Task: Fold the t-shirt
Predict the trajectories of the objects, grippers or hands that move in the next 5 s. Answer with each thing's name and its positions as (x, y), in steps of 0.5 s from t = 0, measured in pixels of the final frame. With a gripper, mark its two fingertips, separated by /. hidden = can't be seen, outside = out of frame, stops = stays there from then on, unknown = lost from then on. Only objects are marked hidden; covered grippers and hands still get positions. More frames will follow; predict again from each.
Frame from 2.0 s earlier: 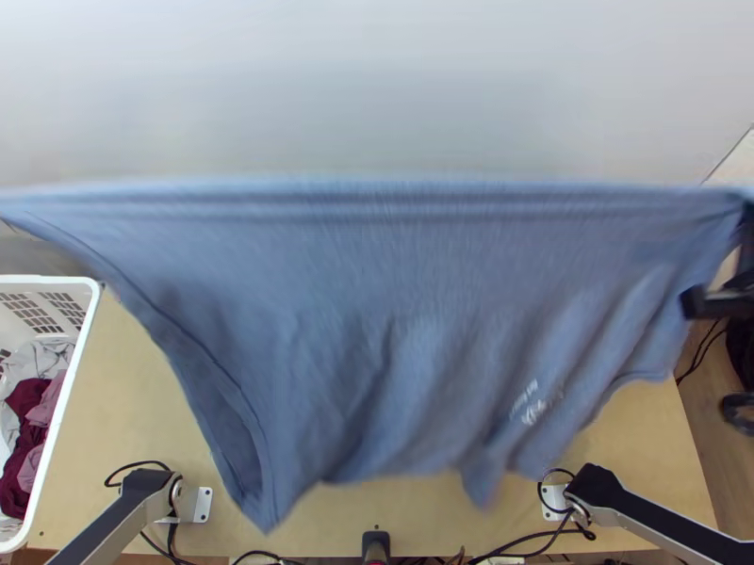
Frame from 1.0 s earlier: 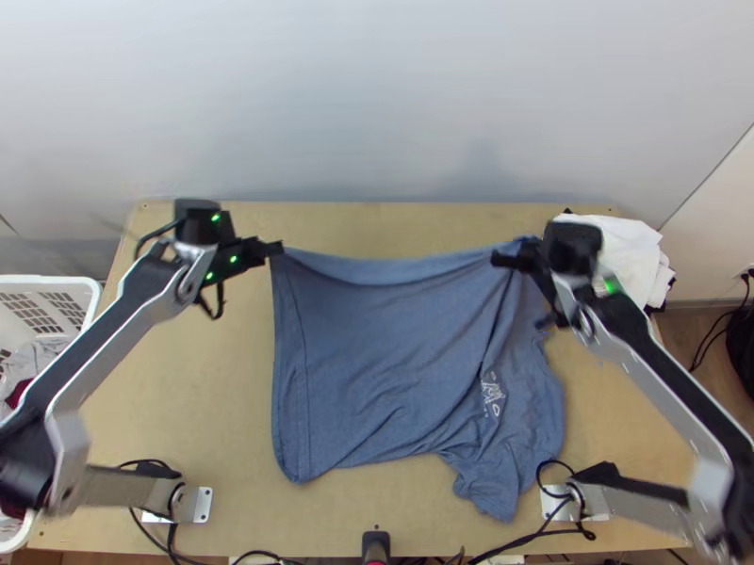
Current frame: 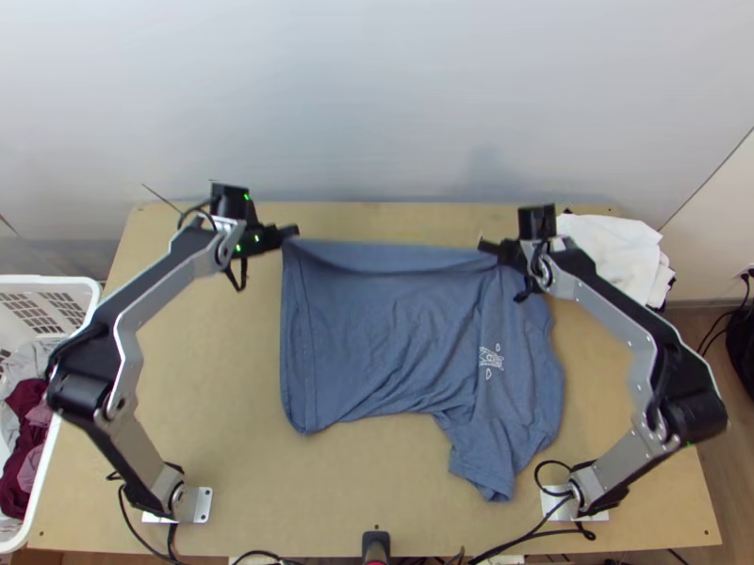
blue t-shirt: (424, 348) (426, 359) (427, 365) (427, 366) (425, 357) (418, 333) (410, 314) stops
robot's left gripper: (281, 237)/(281, 237) (289, 302)/(289, 302) (282, 343)/(282, 343) (279, 357)/(279, 357) (265, 268)/(265, 268) (260, 211)/(260, 211) (260, 196)/(260, 196) (253, 207)/(279, 196) (252, 286)/(288, 280) (255, 353)/(293, 357) (271, 378)/(306, 387)
robot's right gripper: (509, 249)/(509, 249) (517, 287)/(517, 287) (530, 303)/(531, 303) (532, 319)/(532, 319) (520, 270)/(521, 270) (500, 221)/(501, 221) (483, 206)/(486, 207) (470, 200)/(506, 213) (507, 205)/(548, 222) (537, 236)/(579, 257) (525, 273)/(570, 288)

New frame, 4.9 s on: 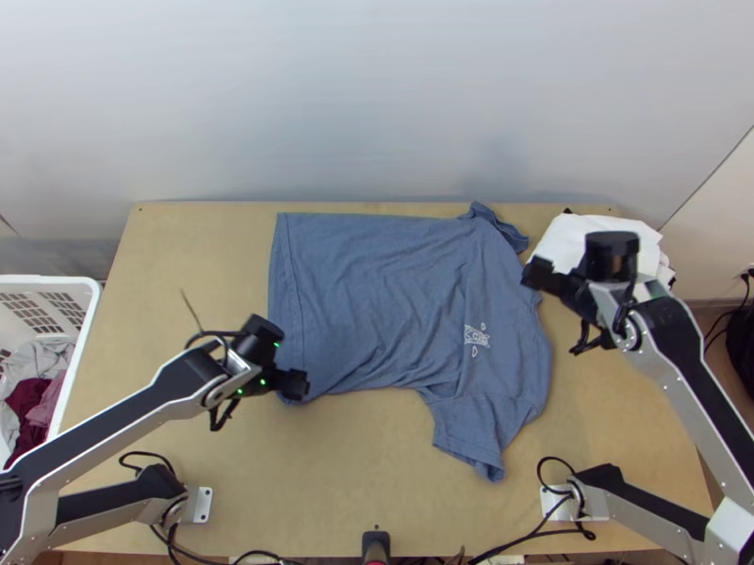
blue t-shirt: (411, 319) (410, 320) (409, 321) (408, 323) (397, 330) (392, 333) stops
robot's left gripper: (266, 374)/(303, 382) (279, 396)/(310, 407) (294, 397)/(294, 397) (257, 415)/(257, 415) (234, 429)/(234, 429) (230, 421)/(236, 423) (225, 349)/(264, 343) (249, 323)/(287, 317) (246, 314)/(285, 307) (243, 274)/(281, 265) (248, 244)/(283, 234)
robot's right gripper: (528, 265)/(573, 282) (524, 286)/(569, 299) (521, 287)/(566, 301) (509, 290)/(554, 300) (487, 320)/(532, 323) (467, 379)/(509, 375) (451, 369)/(491, 370) (446, 419)/(486, 411) (452, 467)/(489, 446) (441, 404)/(481, 386) (454, 294)/(496, 295)

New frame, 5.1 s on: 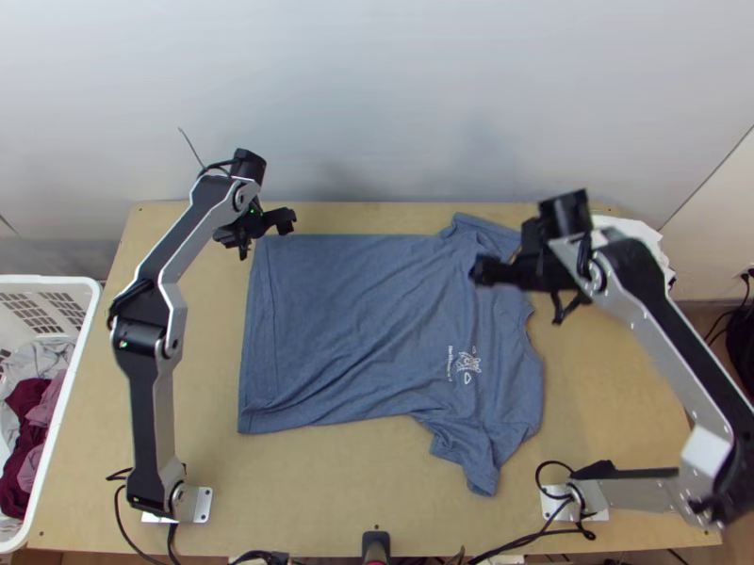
robot's left gripper: (248, 242)/(282, 233) (247, 242)/(278, 233) (259, 239)/(273, 234) (264, 234)/(264, 234) (265, 232)/(265, 232) (269, 232)/(269, 232) (267, 231)/(267, 231) (265, 222)/(265, 222) (244, 200)/(244, 200) (251, 200)/(251, 200) (250, 222)/(250, 222)
robot's right gripper: (462, 277)/(505, 281) (481, 234)/(521, 245) (483, 237)/(521, 249) (468, 212)/(502, 222) (443, 208)/(478, 211) (442, 217)/(471, 217) (457, 216)/(459, 216) (466, 198)/(466, 198) (474, 170)/(474, 170) (472, 188)/(472, 188) (477, 220)/(478, 220)

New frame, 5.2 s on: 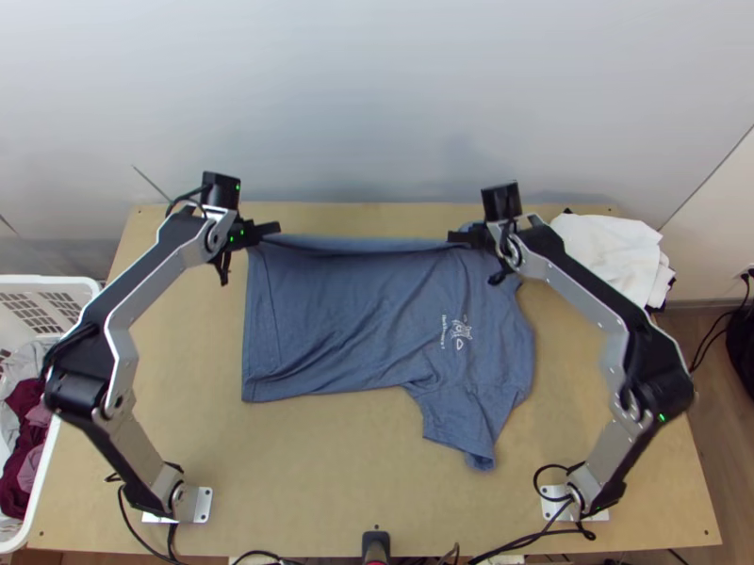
robot's left gripper: (248, 234)/(248, 234) (242, 262)/(242, 262) (242, 283)/(242, 283) (247, 302)/(247, 302) (241, 311)/(253, 308) (227, 347)/(265, 342) (225, 388)/(263, 387) (239, 387)/(258, 387) (247, 380)/(247, 380) stops
robot's right gripper: (480, 232)/(480, 232) (481, 256)/(481, 256) (473, 284)/(473, 284) (479, 307)/(479, 306) (466, 312)/(498, 309) (484, 303)/(529, 304) (498, 333)/(545, 333) (497, 360)/(544, 357) (491, 378)/(536, 372) (474, 430)/(514, 417) (464, 458)/(498, 442)

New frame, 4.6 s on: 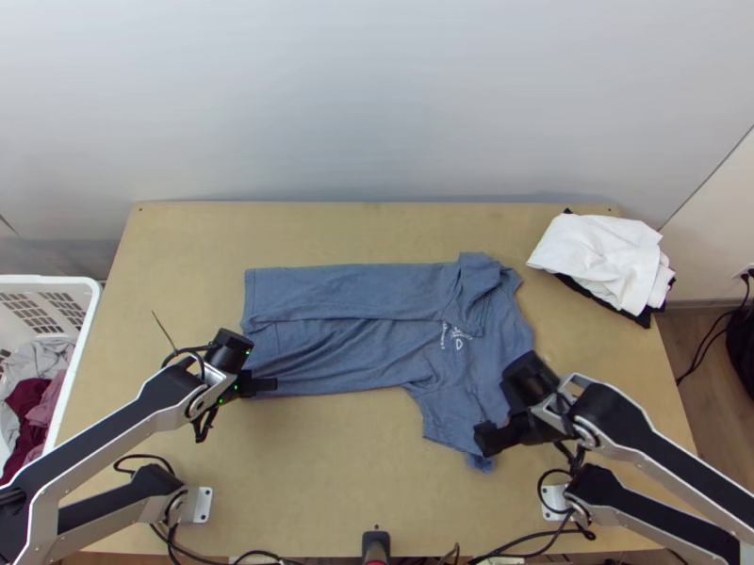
blue t-shirt: (397, 343) (397, 342) (397, 338) (396, 331) (396, 324) (393, 311) (394, 303) (396, 300) stops
robot's left gripper: (245, 381)/(245, 381) (243, 378)/(243, 378) (241, 376)/(241, 376) (234, 363)/(234, 363) (241, 337)/(241, 337) (233, 289)/(233, 289) (234, 248)/(234, 248) (240, 244)/(240, 244) (238, 257)/(266, 248) (230, 288)/(261, 280) (238, 294)/(268, 288)
robot's right gripper: (472, 439)/(511, 425) (464, 460)/(497, 445) (476, 449)/(478, 448) (480, 403)/(480, 403) (487, 342)/(487, 342) (490, 278)/(490, 278) (490, 227)/(490, 227) (489, 236)/(489, 236) (466, 229)/(502, 235) (446, 243)/(486, 248) (435, 266)/(475, 268)

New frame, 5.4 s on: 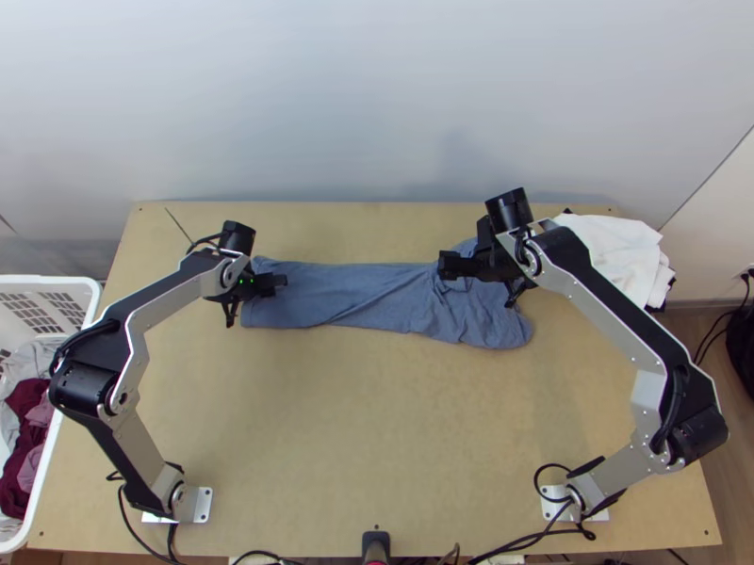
blue t-shirt: (398, 297) (399, 295) (401, 294) (412, 292) (427, 292) (447, 294) (456, 295) stops
robot's left gripper: (249, 296)/(266, 293) (260, 288)/(260, 288) (266, 265)/(266, 265) (294, 233)/(294, 233) (344, 235)/(344, 235) (438, 243)/(438, 243) (486, 274)/(486, 274) (464, 284)/(500, 294) (382, 257)/(423, 258) (371, 274)/(411, 278) (369, 279)/(408, 283)
robot's right gripper: (434, 270)/(474, 272) (424, 284)/(464, 284) (395, 297)/(433, 295) (402, 302)/(439, 304) (433, 263)/(470, 274) (492, 250)/(527, 270) (507, 257)/(541, 280) (507, 264)/(543, 284) (442, 246)/(479, 258) (462, 307)/(499, 315) (498, 301)/(534, 310)

